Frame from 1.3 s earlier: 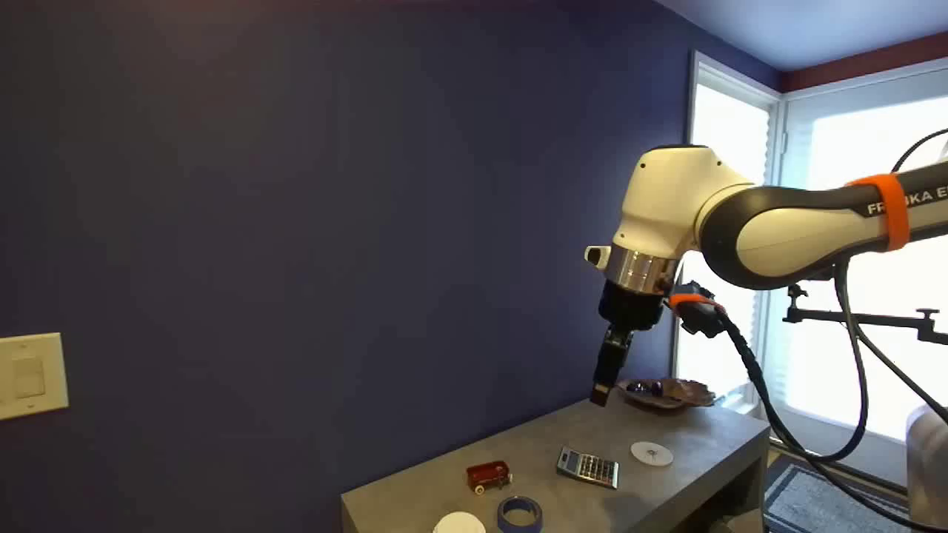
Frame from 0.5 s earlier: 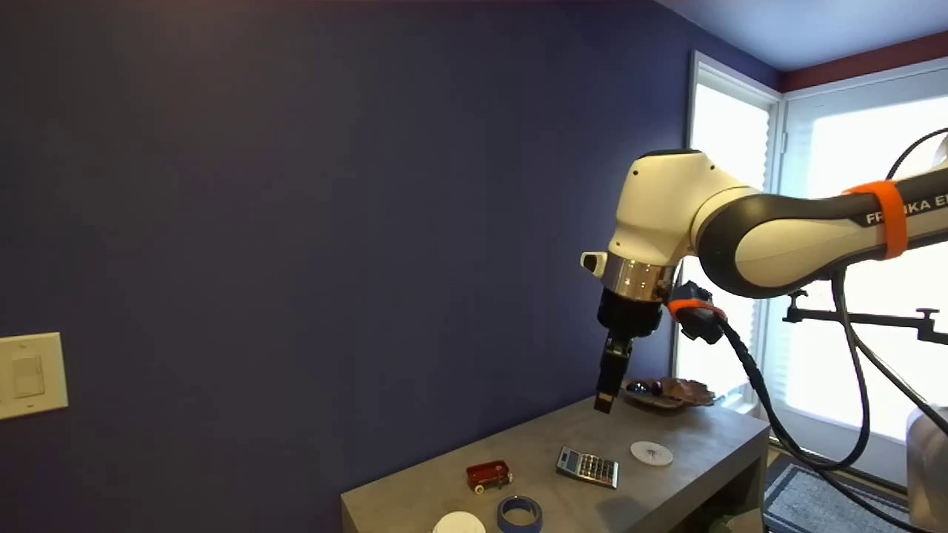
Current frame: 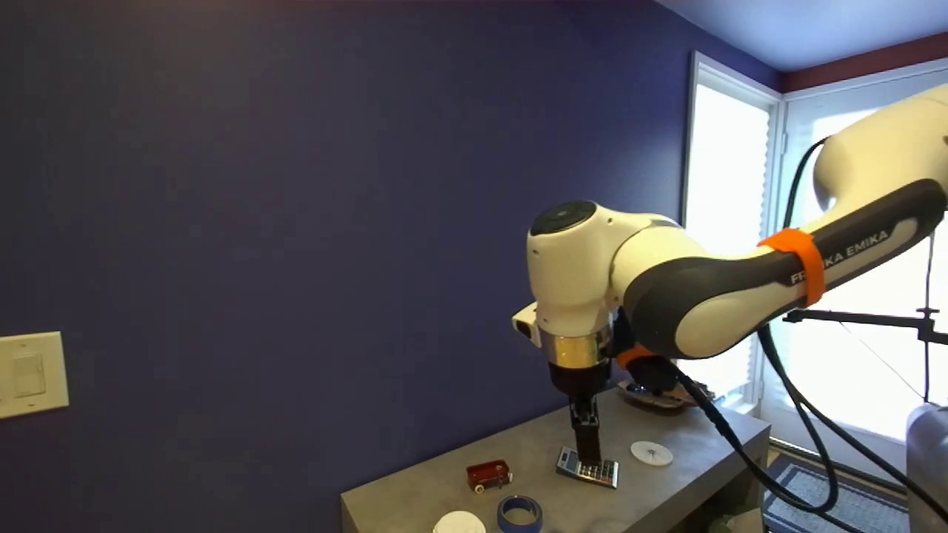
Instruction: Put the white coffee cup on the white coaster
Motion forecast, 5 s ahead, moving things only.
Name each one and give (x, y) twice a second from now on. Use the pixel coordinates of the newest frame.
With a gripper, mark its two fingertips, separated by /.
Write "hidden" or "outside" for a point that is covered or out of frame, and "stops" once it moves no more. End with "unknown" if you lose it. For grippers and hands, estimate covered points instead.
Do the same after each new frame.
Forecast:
gripper: (582, 407)/(587, 457) (535, 424)/(550, 478) (518, 438)/(533, 494) (507, 447)/(528, 504) (474, 500)/outside outside outside outside outside outside outside

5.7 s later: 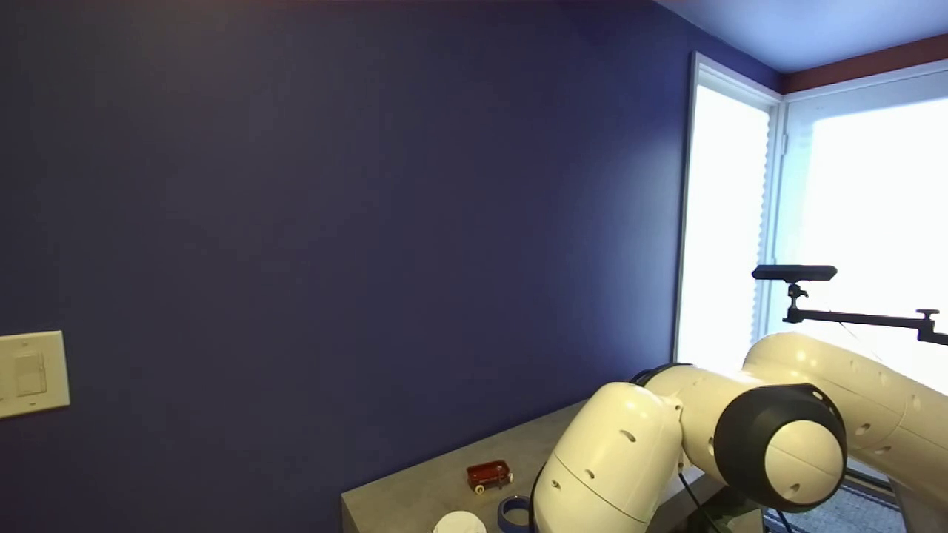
white coffee cup: (461, 530) (461, 530) (460, 530) (459, 530) (458, 529) (455, 526) (461, 518) (494, 495) (545, 457) (597, 439) (600, 438)
gripper: outside outside outside outside outside outside outside (472, 511)/(503, 524) (524, 468)/(550, 487) (579, 448)/(604, 466) (584, 447)/(609, 465)

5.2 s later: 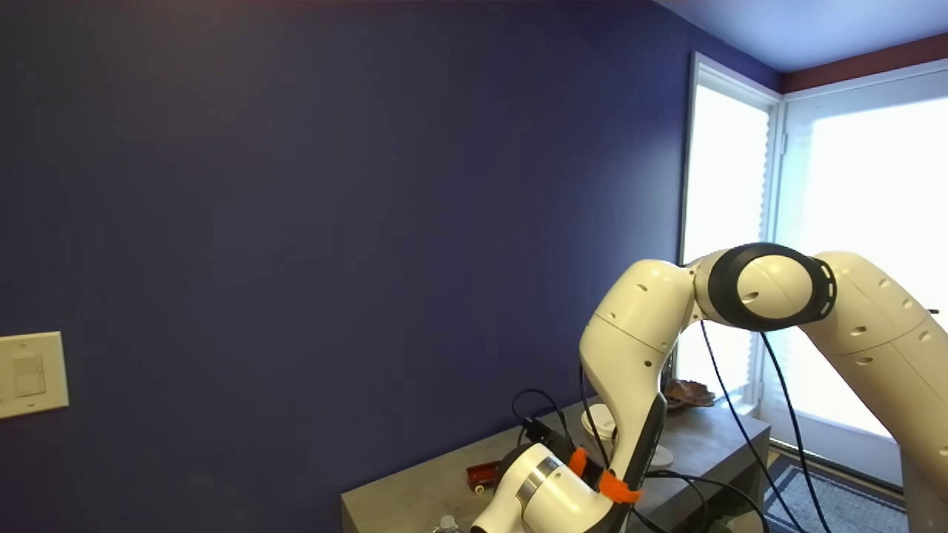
white coffee cup: (600, 438) (622, 416) (650, 410) (668, 414) (674, 419) (671, 420) (663, 423) (661, 425) stops
gripper: (584, 446)/(610, 465) (606, 423)/(628, 440) (637, 413)/(656, 429) (653, 418)/(671, 434) (660, 426)/(678, 441) (659, 427)/(676, 442) (649, 430)/(666, 444) stops

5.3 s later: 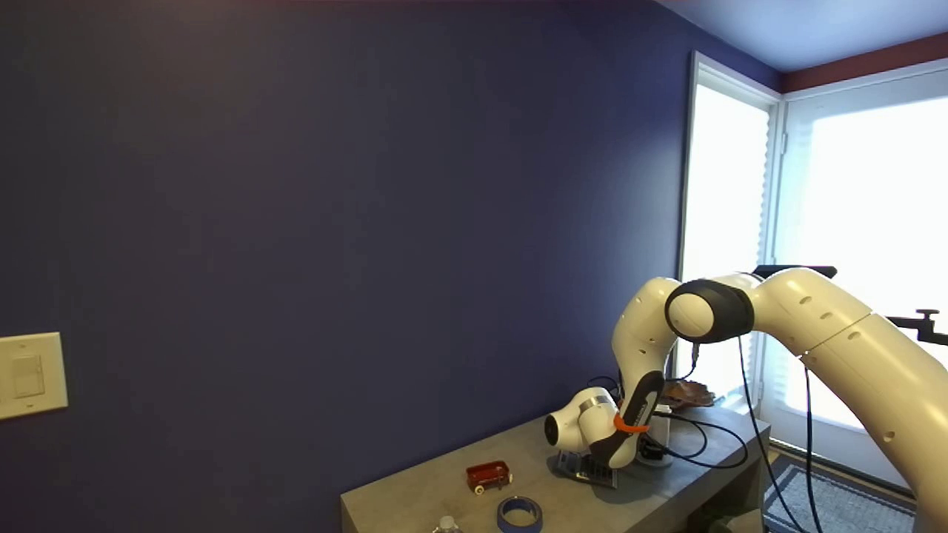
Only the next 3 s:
gripper: (642, 433)/(664, 448) (639, 433)/(664, 450) (638, 433)/(663, 450) (619, 423)/(645, 441) (636, 409)/(656, 435) (652, 399)/(662, 431) (651, 397)/(654, 428)

